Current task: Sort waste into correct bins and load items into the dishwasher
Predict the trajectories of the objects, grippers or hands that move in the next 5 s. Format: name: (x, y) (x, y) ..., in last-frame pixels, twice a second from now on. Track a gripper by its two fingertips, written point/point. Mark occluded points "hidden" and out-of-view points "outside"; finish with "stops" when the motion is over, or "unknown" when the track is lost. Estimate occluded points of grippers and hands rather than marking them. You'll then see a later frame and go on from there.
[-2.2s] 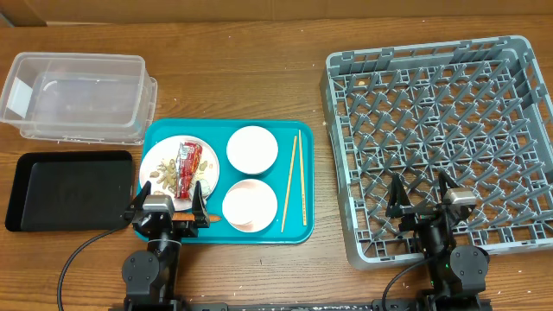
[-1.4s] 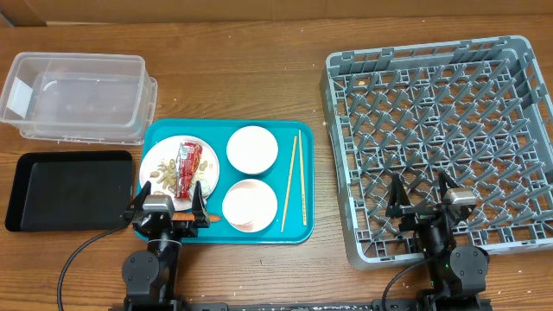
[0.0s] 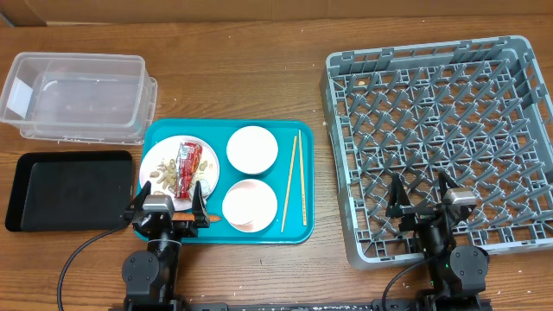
red snack wrapper: (187, 170) (187, 170) (187, 170) (187, 170) (187, 170) (187, 170) (187, 170) (183, 164) (174, 146) (164, 128) (123, 108)
robot's left gripper: (151, 183)/(197, 183) (151, 183)/(197, 183) (151, 183)/(197, 183) (151, 192)/(196, 191) (140, 193)/(189, 188) (138, 182)/(188, 175) (150, 185)/(196, 177) (167, 180)/(199, 174) (183, 174)/(188, 173) (172, 147)/(172, 147) (89, 95)/(89, 95)
robot's right gripper: (393, 177)/(438, 174) (393, 177)/(438, 174) (393, 177)/(438, 174) (393, 181)/(435, 181) (409, 175)/(457, 179) (405, 175)/(454, 181) (402, 180)/(450, 187) stops

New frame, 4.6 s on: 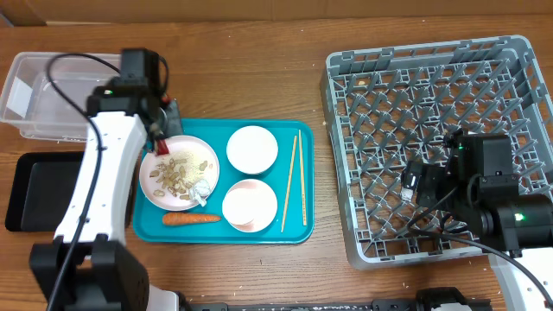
red snack wrapper: (162, 124) (113, 104) (104, 98) (110, 99) (110, 99) (110, 99) (110, 99) (110, 99) (110, 99) (110, 99) hidden
robot's left gripper: (160, 128)/(160, 128) (81, 92)/(81, 92) (89, 103)/(114, 88) (165, 173)/(193, 160) (188, 202)/(207, 197) (190, 200)/(196, 199) (190, 196)/(190, 196) (134, 126)/(134, 126) (106, 89)/(107, 89) (109, 108)/(125, 100) (159, 159)/(182, 150)

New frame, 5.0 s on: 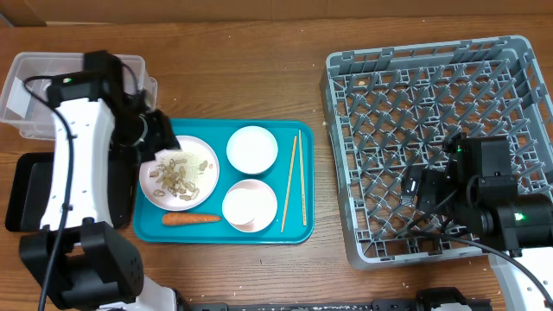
white cup: (241, 206) (241, 206) (241, 206) (259, 179) (281, 150) (313, 131) (330, 132) (338, 131) (338, 131) (334, 125) (393, 130)
robot's left gripper: (159, 159)/(182, 150) (216, 181)/(241, 183) (218, 199)/(238, 201) (229, 202)/(229, 202) (272, 148)/(272, 148) (296, 129)/(296, 129) (318, 130)/(318, 130) (321, 131)/(322, 131) (322, 131)/(322, 131) (305, 135)/(314, 135) (204, 132)/(222, 129)
robot's right gripper: (403, 187)/(451, 195) (403, 187)/(451, 195) (403, 187)/(451, 195) (403, 187)/(451, 195) (370, 148)/(410, 143) (335, 152)/(342, 124) (339, 160)/(336, 129) (339, 154)/(336, 126) (339, 151)/(336, 125) (337, 140)/(338, 119) (379, 128)/(398, 127)

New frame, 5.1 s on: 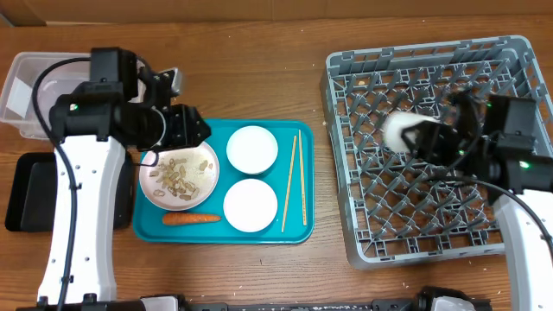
white cup: (408, 132) (501, 179) (503, 189) (501, 191) (498, 193) (495, 198) stops
robot's left gripper: (192, 134)/(211, 131) (184, 137)/(205, 134) (184, 137)/(205, 134) (184, 137)/(205, 134) (184, 137)/(205, 134) (184, 139)/(205, 136) (180, 145)/(204, 141) (169, 156)/(197, 151) (155, 161)/(187, 157) (150, 162)/(183, 157) (150, 162)/(183, 157)
robot's right gripper: (399, 135)/(422, 139) (496, 165)/(524, 183) (499, 181)/(523, 201) (495, 182)/(519, 202) (492, 184)/(516, 204) (489, 180)/(519, 206) (474, 164)/(501, 189) (368, 143)/(397, 141) (284, 183)/(307, 174) (279, 198)/(299, 192) (271, 204)/(290, 198)

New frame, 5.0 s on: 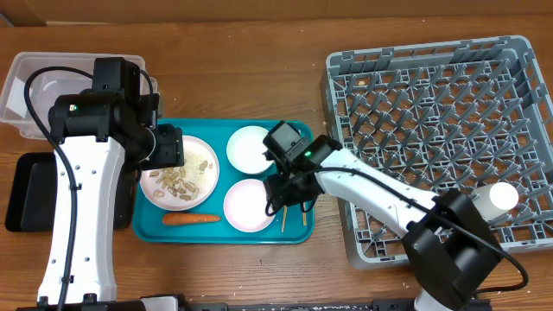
pink bowl: (251, 206) (251, 206) (251, 206) (251, 206) (257, 208) (360, 86) hidden (544, 79) (513, 84) (502, 91) (490, 98)
robot's right gripper: (271, 204)/(290, 198) (272, 203)/(287, 198) (273, 204)/(282, 201) (273, 204)/(282, 202) (286, 204)/(286, 204) (387, 81)/(388, 81) outside (549, 92)/(549, 92) (509, 101)/(516, 101) (459, 106)/(502, 106) (378, 84)/(421, 90)

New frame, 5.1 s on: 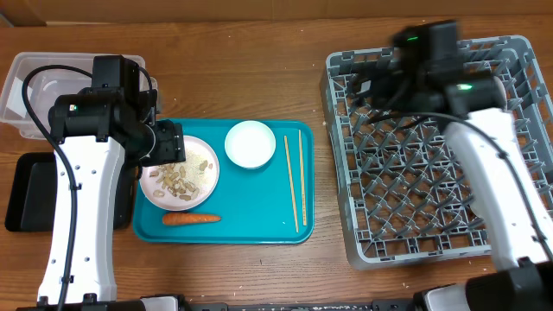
white bowl: (250, 144) (250, 144) (251, 145) (258, 144) (309, 124) (483, 59) (484, 66) (461, 74) (443, 79) (424, 83) hidden
robot's right gripper: (348, 93)/(388, 96) (264, 141)/(294, 136) (272, 147)/(283, 146) (280, 151)/(280, 151) (329, 104)/(329, 104) (509, 56)/(509, 56) (491, 80)/(491, 80) (472, 92)/(473, 92) (457, 92)/(458, 92) (401, 110)/(431, 112) (382, 98)/(427, 107)

